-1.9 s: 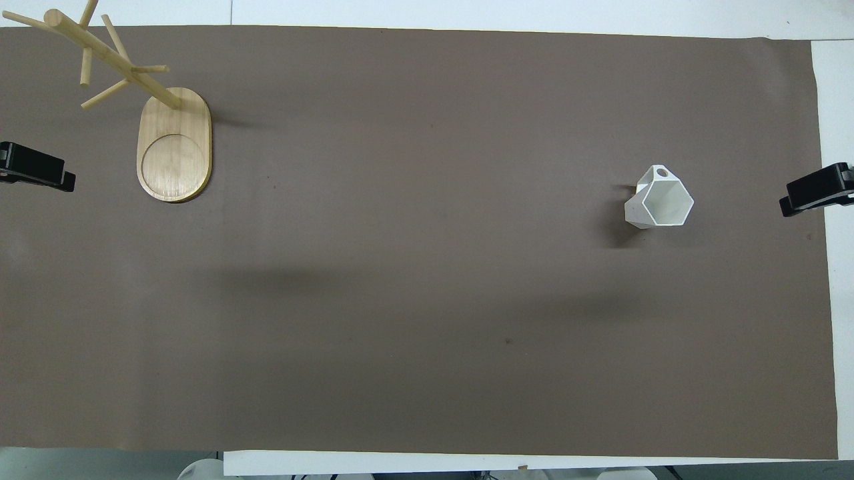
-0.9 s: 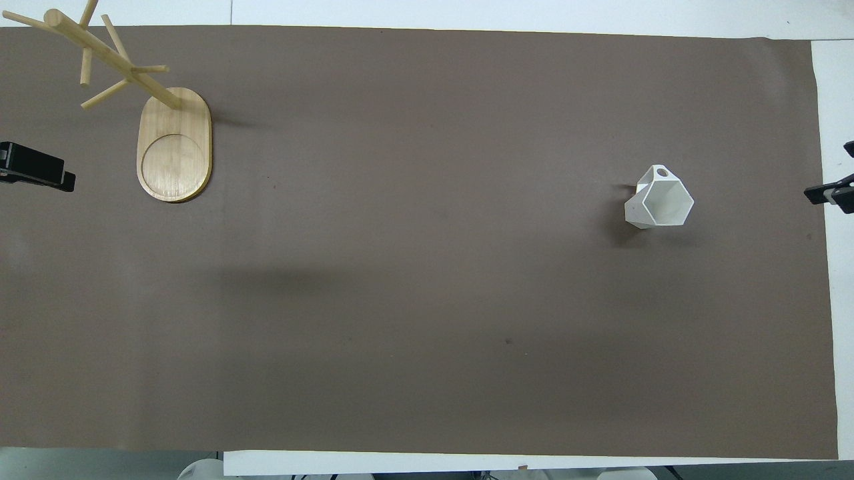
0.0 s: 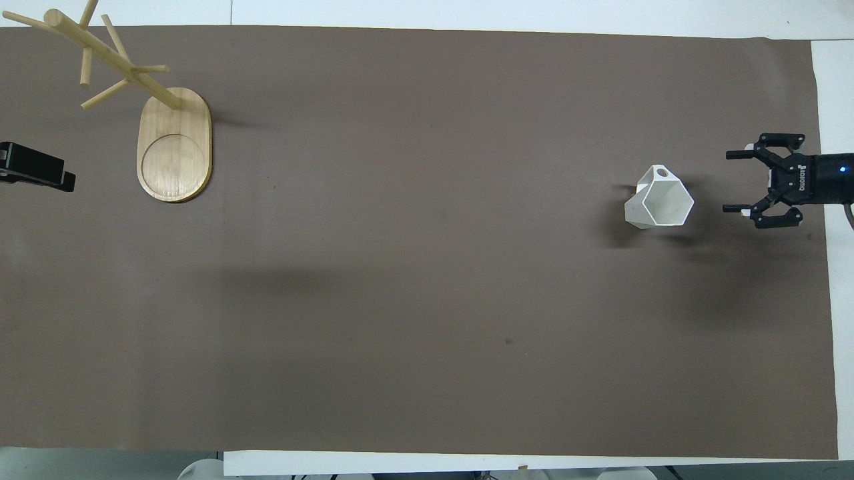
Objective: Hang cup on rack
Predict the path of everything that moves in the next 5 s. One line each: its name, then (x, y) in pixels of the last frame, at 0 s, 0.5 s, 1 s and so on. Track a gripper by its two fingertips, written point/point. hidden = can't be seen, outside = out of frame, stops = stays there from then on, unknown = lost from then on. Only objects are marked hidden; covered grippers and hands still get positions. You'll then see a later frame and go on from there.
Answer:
white hexagonal cup: (659, 199) (659, 199) (659, 199) (659, 199) (658, 199) (651, 196) (597, 173) (474, 141) (418, 148) (406, 153) (407, 153)
robot's left gripper: (64, 182)/outside (64, 182)/outside (64, 182)/outside (64, 182)/outside (64, 182)/outside (63, 200)/outside (127, 188)/(54, 200) (298, 192)/(233, 212) (374, 157)/(317, 183) (387, 145)/(341, 172) (385, 168)/(377, 173)
robot's right gripper: (725, 157)/(722, 206) (700, 184)/(700, 231) (667, 181)/(671, 228) (654, 182)/(660, 229) (645, 187)/(652, 234) (633, 193)/(640, 232) (577, 155)/(583, 196) (453, 137)/(454, 179) (399, 142)/(398, 185) stops

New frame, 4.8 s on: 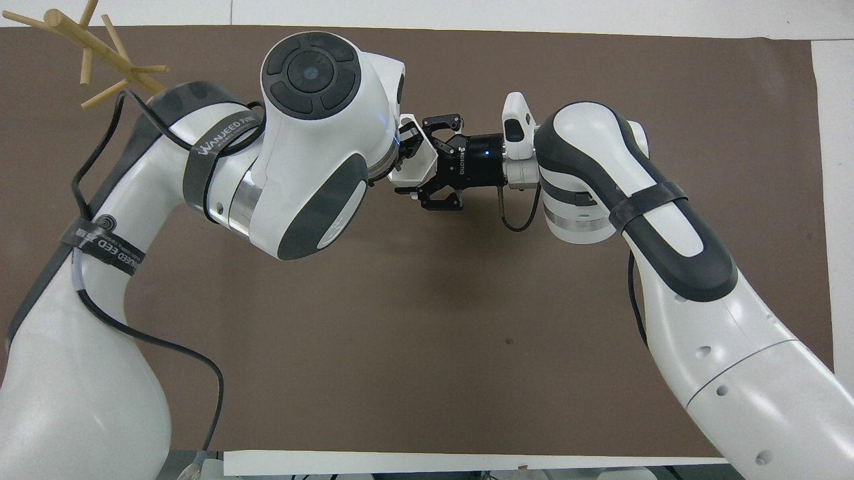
white hexagonal cup: (407, 153) (407, 153) (398, 149) (279, 128) (242, 106) (214, 92) (199, 96) (195, 101) (191, 103) (183, 98) (172, 93)
robot's left gripper: (393, 163)/(366, 179) (382, 169)/(380, 170) (375, 165)/(373, 167) (255, 142)/(253, 143) (220, 125)/(219, 126) (197, 115)/(196, 117) (183, 119)/(182, 121) (180, 123)/(179, 124) (174, 123)/(173, 124) (163, 113)/(163, 115) (156, 113)/(156, 114)
robot's right gripper: (396, 145)/(395, 188) (395, 145)/(394, 188) (418, 134)/(417, 187) (556, 138)/(561, 191) (674, 146)/(674, 204) (756, 153)/(733, 205) (851, 183)/(784, 212) outside/(779, 208) outside/(779, 210) outside/(792, 203) outside/(810, 196)

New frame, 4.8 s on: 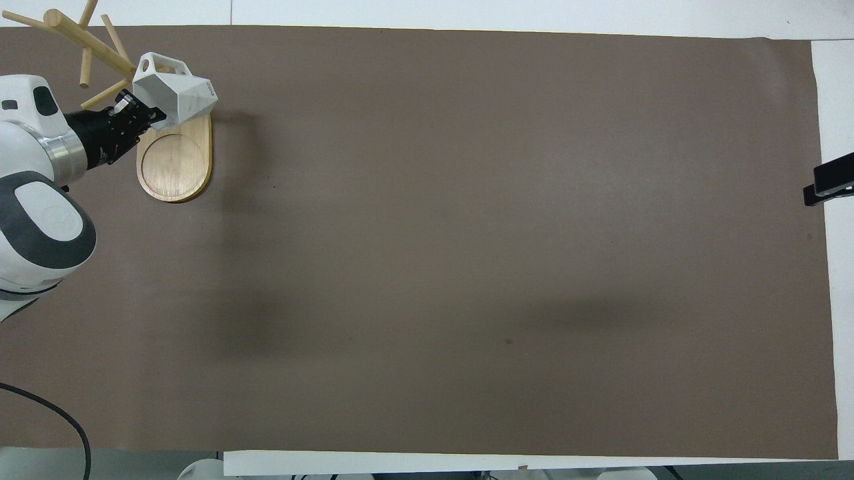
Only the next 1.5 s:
robot's left gripper: (156, 112)/(155, 113) (154, 115)/(153, 117) (151, 110)/(141, 136) (105, 166)/(81, 205)

